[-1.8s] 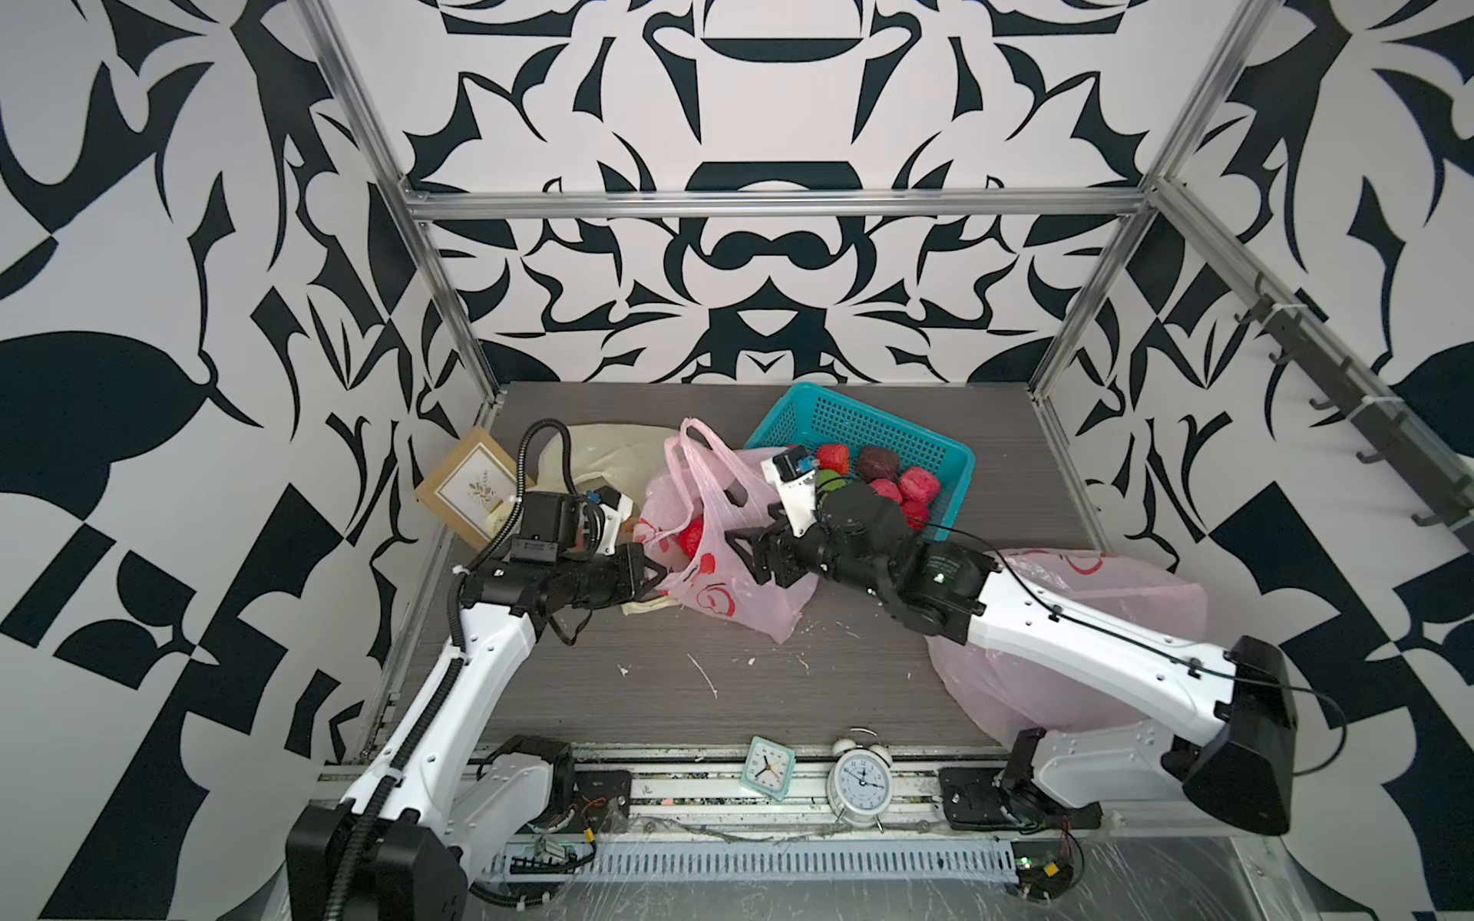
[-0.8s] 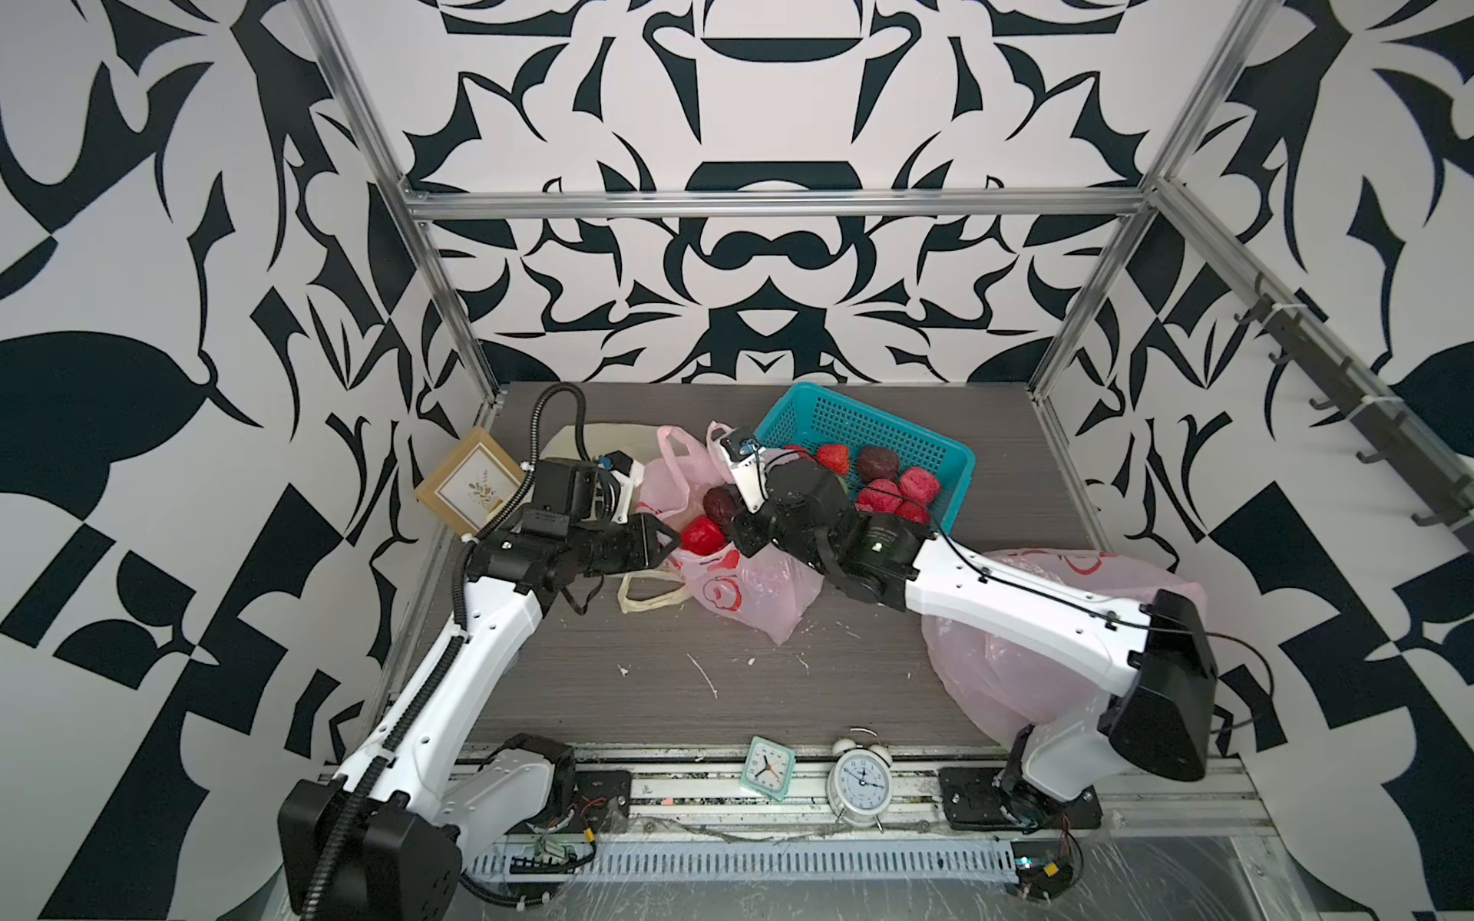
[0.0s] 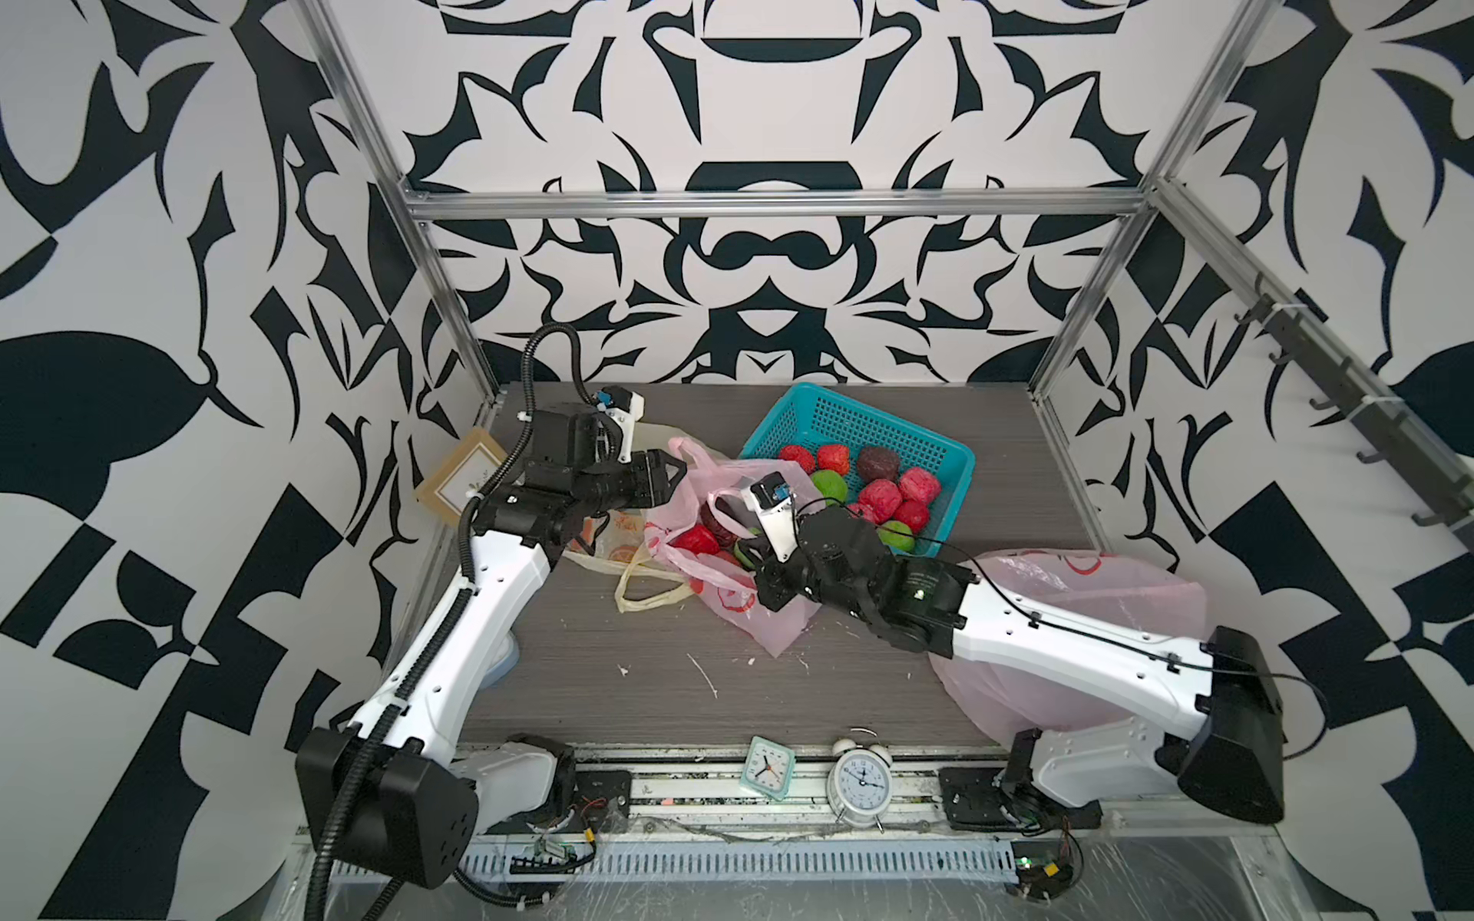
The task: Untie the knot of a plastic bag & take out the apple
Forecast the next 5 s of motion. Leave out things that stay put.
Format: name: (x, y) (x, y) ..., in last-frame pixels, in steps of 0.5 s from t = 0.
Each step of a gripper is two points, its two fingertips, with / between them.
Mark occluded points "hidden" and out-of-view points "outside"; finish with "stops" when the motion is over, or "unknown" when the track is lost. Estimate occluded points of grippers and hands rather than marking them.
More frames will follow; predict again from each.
pink plastic bag with red print: (732, 541) (730, 539) (725, 542) (719, 546) (720, 550) (727, 553) (733, 557) (740, 553) (741, 552) (735, 558) (727, 577)
robot's left gripper: (660, 468)/(686, 467) (686, 448)/(687, 448) (551, 411)/(552, 410) (583, 507)/(584, 507) (594, 536)/(600, 533) (627, 447)/(630, 447) (754, 554)/(755, 554) (736, 596)/(737, 596) (743, 583)/(744, 583) (740, 586)/(741, 586) (707, 594)/(708, 594)
robot's right gripper: (738, 544)/(738, 544) (740, 538)/(740, 538) (771, 455)/(771, 455) (836, 514)/(836, 514) (824, 521)/(832, 522) (809, 529)/(817, 529) (811, 529)/(820, 529) (801, 484)/(832, 476) (813, 456)/(824, 443) (732, 543)/(739, 540) (756, 580)/(762, 577)

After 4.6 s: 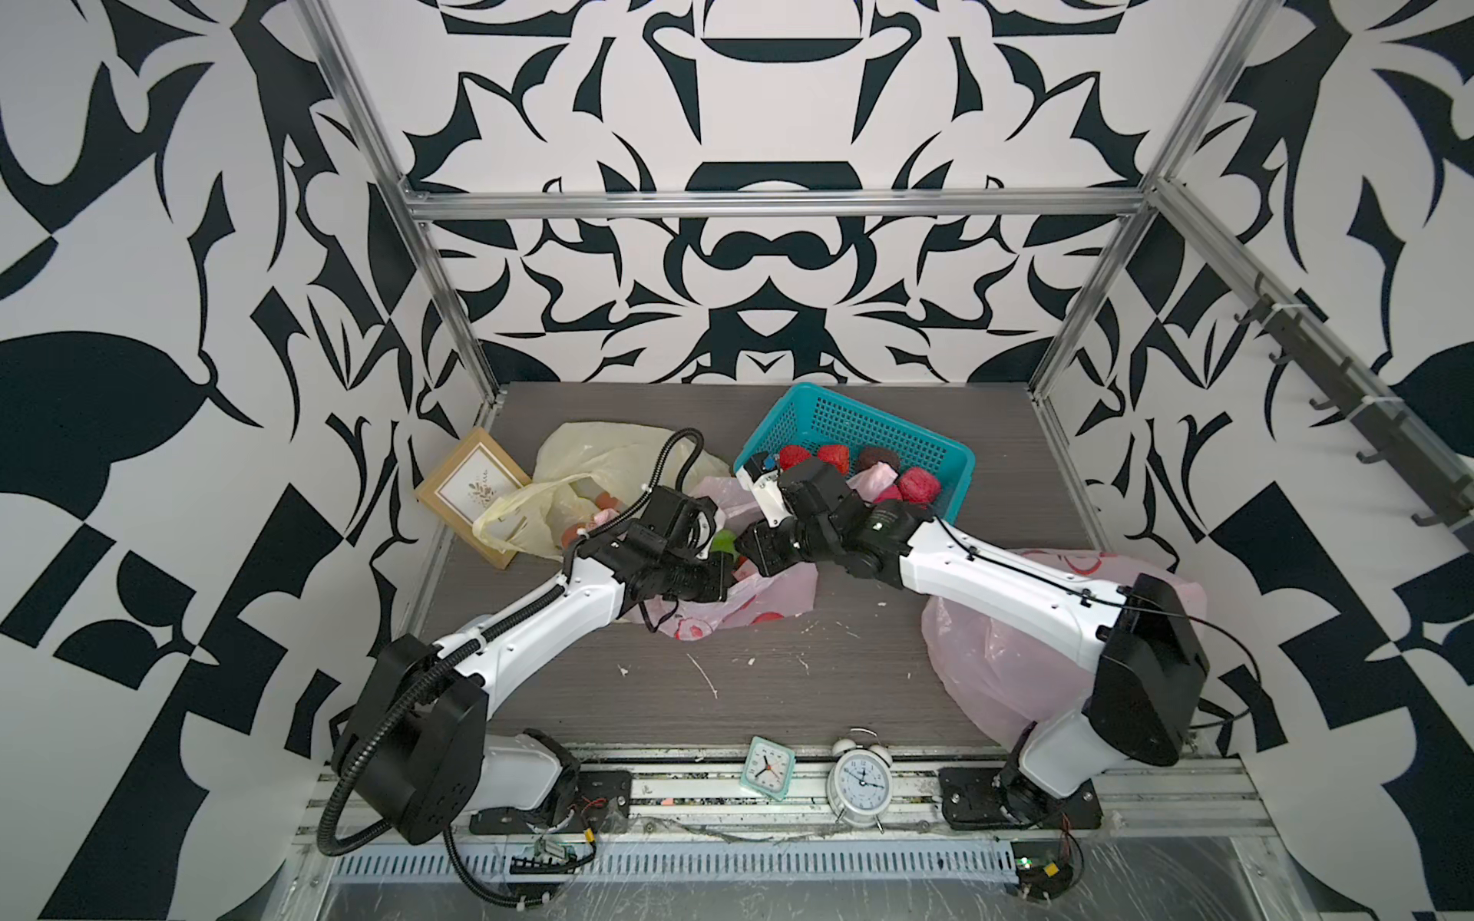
pink plastic bag with red print: (735, 560) (725, 581) (720, 589) (720, 589) (724, 588) (729, 589) (733, 587) (739, 586) (745, 585) stops
pinkish-red apple: hidden (716, 589) (722, 589) (727, 585) (725, 580) (721, 583) (719, 583) hidden hidden hidden (861, 470)
robot's left gripper: (738, 590)/(739, 590) (699, 592)/(700, 592) (654, 601)/(654, 601) (654, 592)/(655, 591) (660, 588)/(667, 587) (661, 593)/(668, 591) (658, 575)/(668, 573) (656, 571)/(667, 569) (673, 588)/(684, 588) stops
robot's right gripper: (733, 543)/(740, 540) (763, 589)/(769, 586) (807, 608)/(813, 605) (763, 599)/(788, 582) (719, 588)/(754, 567) (704, 577)/(744, 557) (709, 573)/(732, 562) (702, 552)/(720, 531) (792, 417)/(819, 410) (826, 442)/(851, 437) (845, 450)/(872, 445)

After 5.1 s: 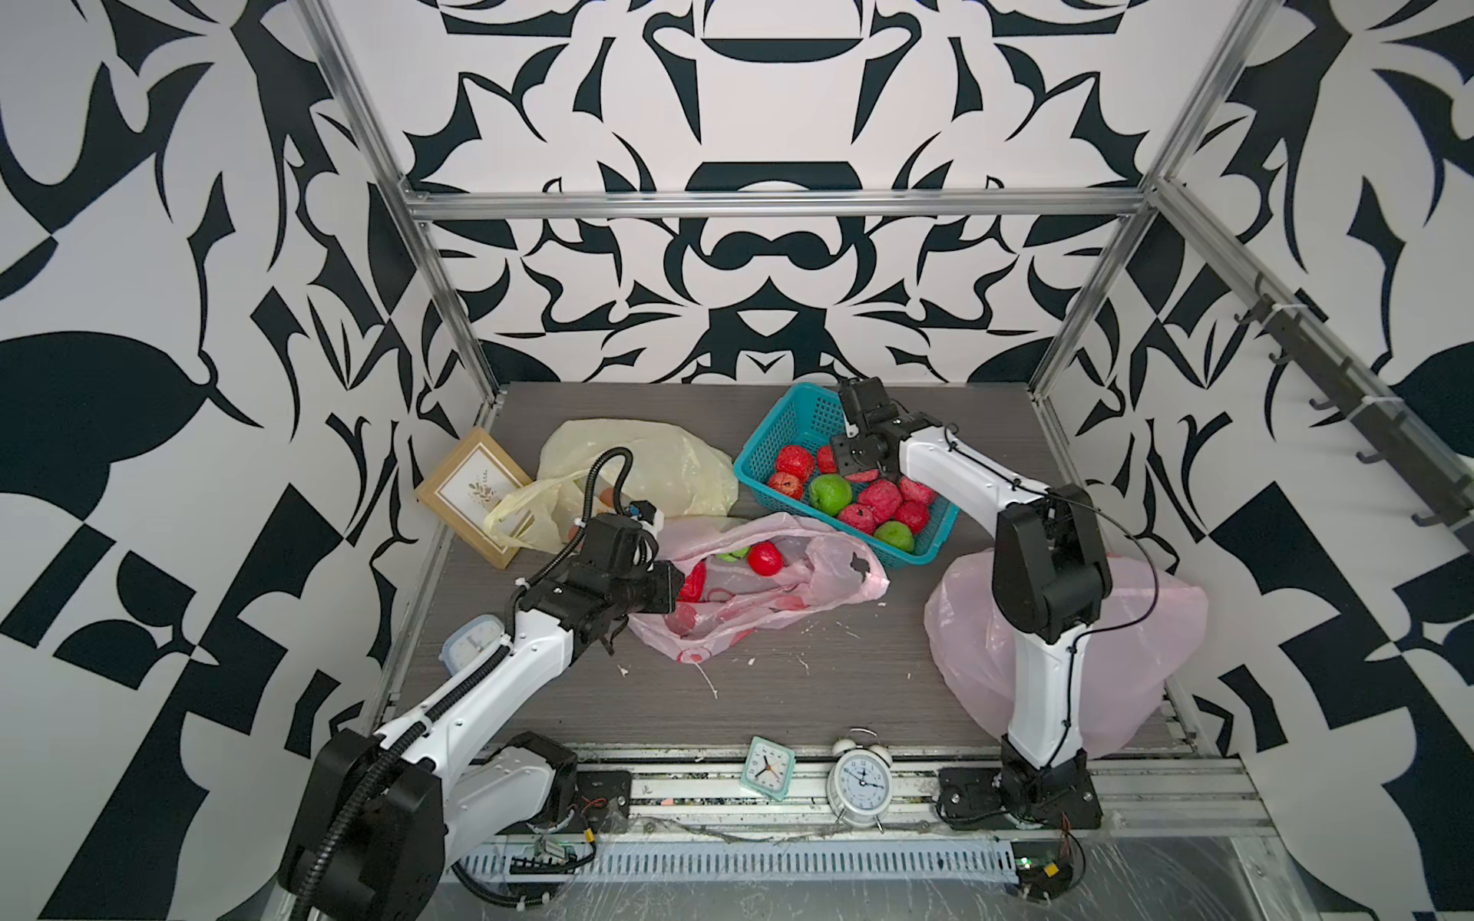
bright red apple: (765, 560) (765, 560) (765, 560) hidden hidden hidden hidden hidden hidden (754, 521) (825, 433)
robot's left gripper: (671, 578)/(684, 578) (671, 578)/(684, 579) (670, 576)/(681, 576) (656, 573)/(666, 572) (650, 585)/(660, 584) (654, 587)/(663, 586) (656, 586)/(665, 585) (656, 585)/(666, 585) (658, 578)/(669, 577) (665, 564)/(681, 565) (692, 545)/(728, 564)
robot's right gripper: (842, 452)/(874, 446) (841, 447)/(886, 439) (739, 530)/(753, 496) (696, 605)/(716, 589) (693, 570)/(715, 556) (722, 573)/(762, 550) (732, 560)/(773, 536) (740, 554)/(766, 538) (731, 561)/(754, 543) (732, 517)/(747, 502) (809, 430)/(835, 430)

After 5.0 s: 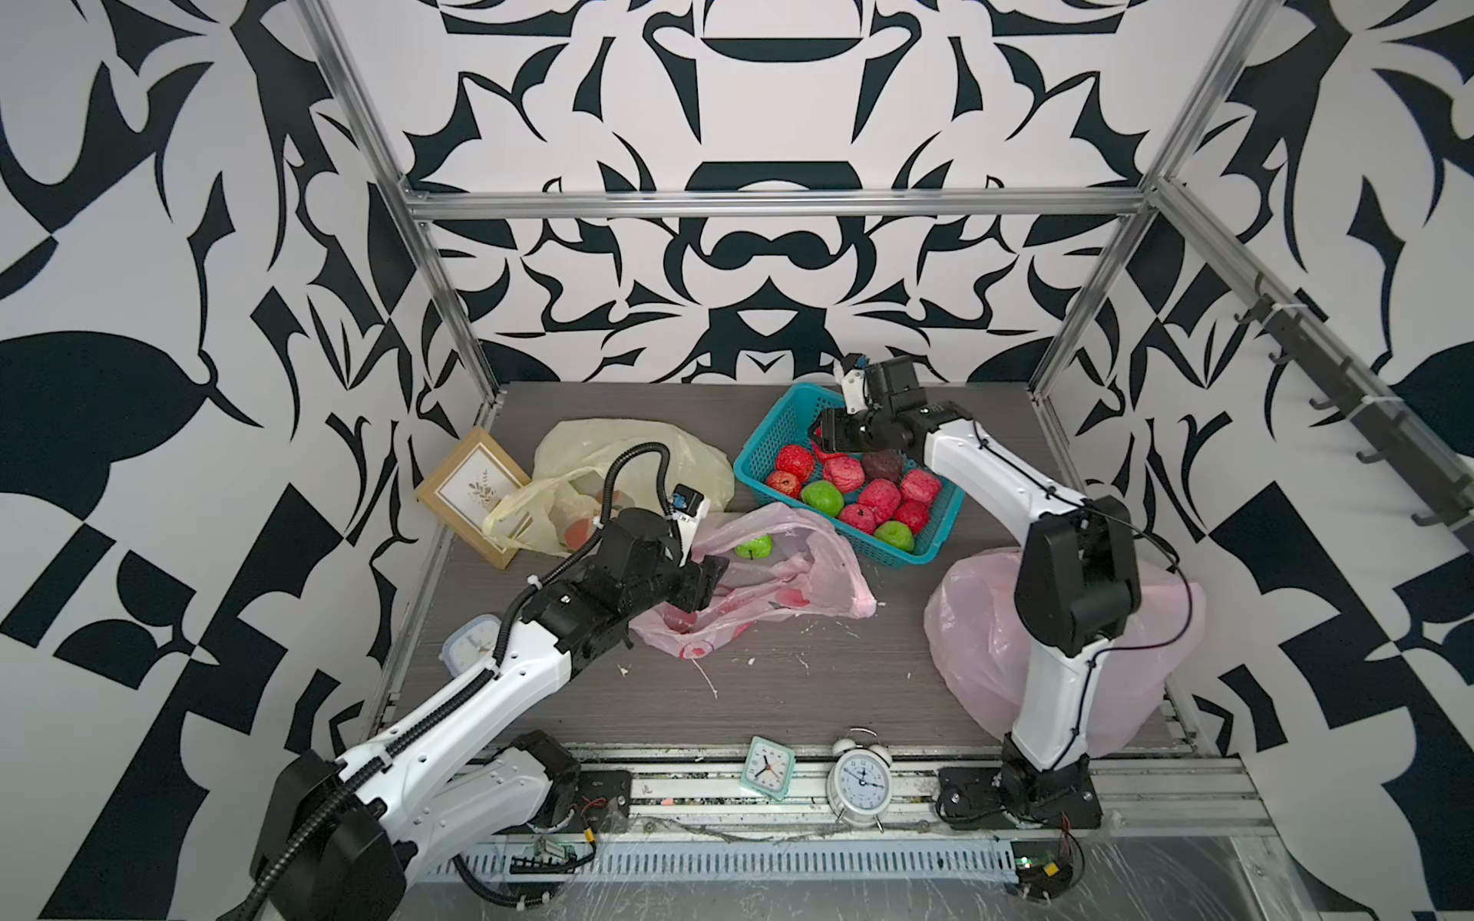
pink plastic bag with red print: (753, 580) (760, 580) (755, 580) (751, 580) (742, 589) (737, 610) (758, 620) (760, 623) (754, 623) (752, 620) (755, 609)
bright red apple: (825, 433) (827, 458) (827, 460) (825, 465) hidden (825, 465) stops
green apple: (755, 546) (755, 546) (755, 546) (755, 546) (753, 548) hidden hidden hidden hidden (746, 585) (803, 523)
red bell pepper: hidden hidden hidden hidden hidden (693, 592) (728, 607) stops
robot's left gripper: (692, 545)/(728, 564) (695, 544)/(733, 575) (691, 531)/(731, 567) (698, 533)/(712, 546) (696, 535)/(697, 536) (700, 537)/(701, 538) (745, 556)/(746, 557) (737, 575)/(738, 576) (735, 579)/(736, 580) (718, 570)/(719, 571) (707, 553)/(708, 554)
robot's right gripper: (809, 430)/(835, 430) (817, 458)/(843, 455) (814, 457)/(850, 453) (834, 412)/(873, 406) (744, 550)/(753, 523) (717, 629)/(735, 611) (742, 588)/(772, 574) (757, 578)/(795, 563) (750, 579)/(788, 564) (744, 579)/(769, 567) (768, 534)/(784, 522)

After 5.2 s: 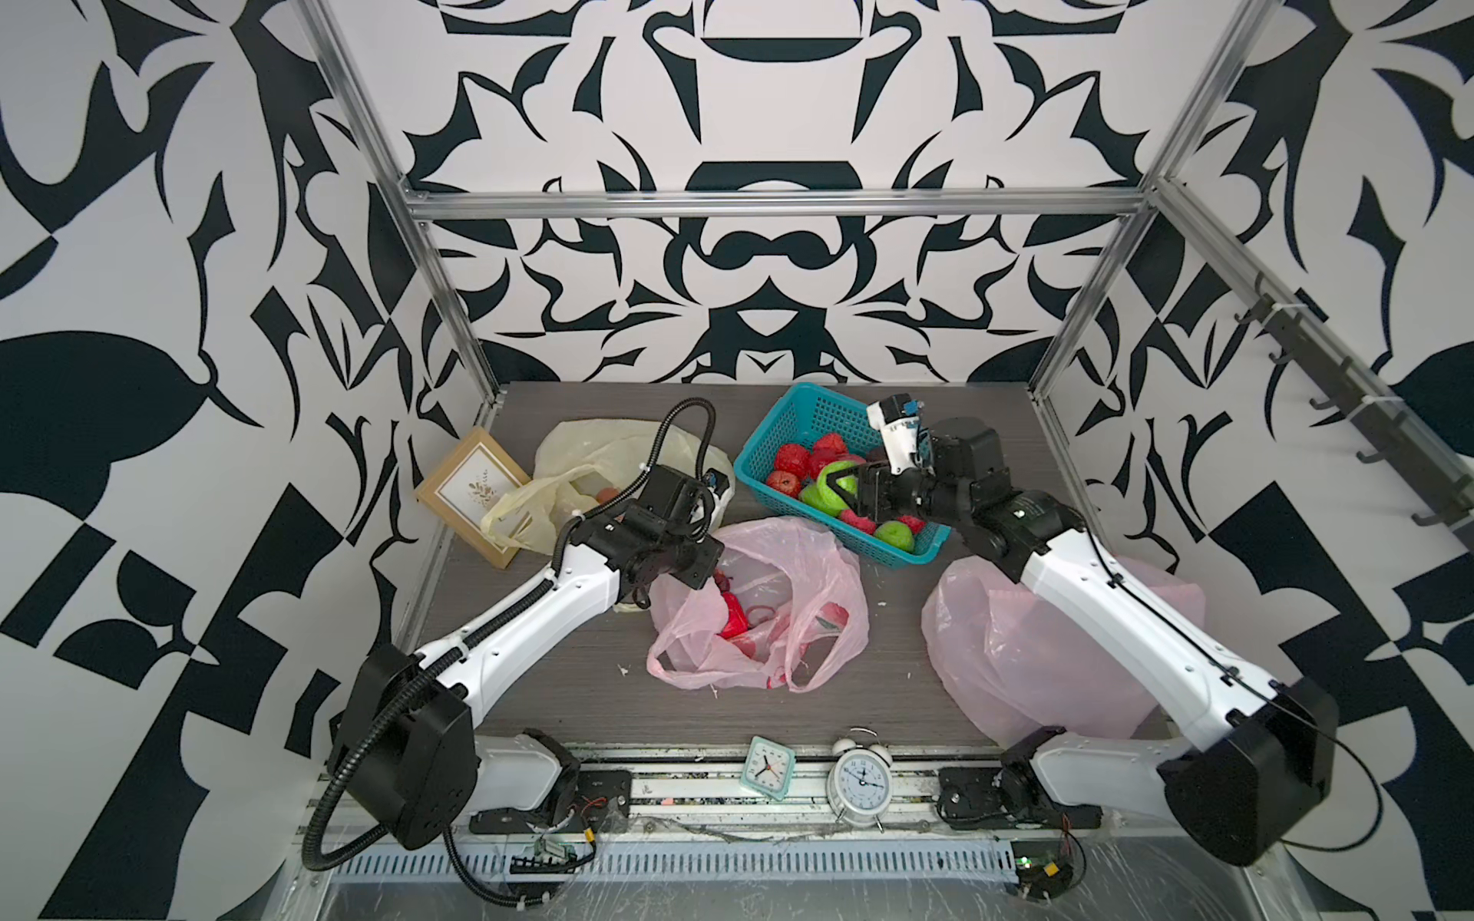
red bell pepper: (730, 615) (730, 615) (728, 616) (726, 618) (725, 619) (724, 619) (719, 619) (719, 617) (742, 609) (760, 603) (749, 598)
robot's right gripper: (829, 480)/(852, 475) (857, 500)/(885, 496) (839, 477)/(871, 472) (821, 473)/(855, 460) (728, 638)/(745, 614) (725, 619)/(751, 602) (692, 616)/(726, 595) (694, 606)/(718, 593) (740, 588)/(760, 578) (752, 580)/(774, 571) (737, 585)/(756, 573)

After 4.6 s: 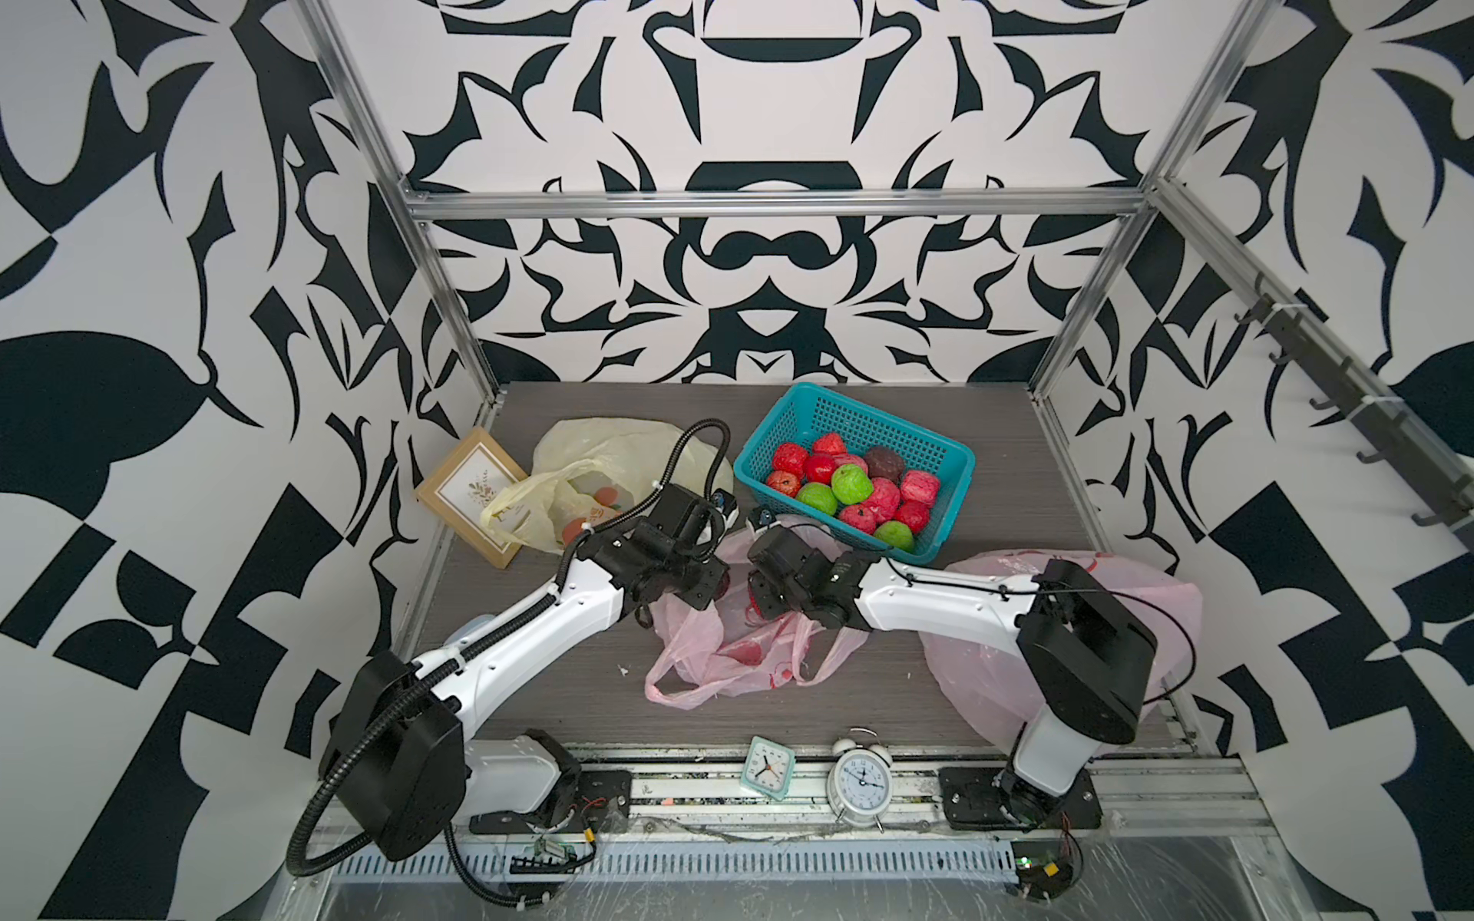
red bell pepper: (760, 603) (746, 596) (854, 497) (892, 496) (907, 490) (910, 485) hidden (912, 481) stops
dark maroon apple: hidden hidden (737, 576) (745, 599) (746, 609) stops
robot's left gripper: (709, 569)/(711, 571) (707, 564)/(710, 565) (729, 538)/(731, 540) (746, 538)/(748, 540) (733, 554)/(735, 556) (731, 555)/(733, 557) (724, 553)/(733, 561) (704, 537)/(732, 557) (682, 565)/(711, 579) (685, 594)/(716, 604) (695, 616)/(702, 618)
robot's right gripper: (751, 581)/(773, 572) (737, 581)/(754, 568) (850, 477)/(873, 473) (887, 472)/(910, 470) (888, 467)/(910, 465) (886, 457)/(922, 455) (859, 470)/(890, 460) (747, 640)/(761, 610) (742, 630)/(761, 601) (737, 625)/(756, 595) (729, 628)/(749, 595)

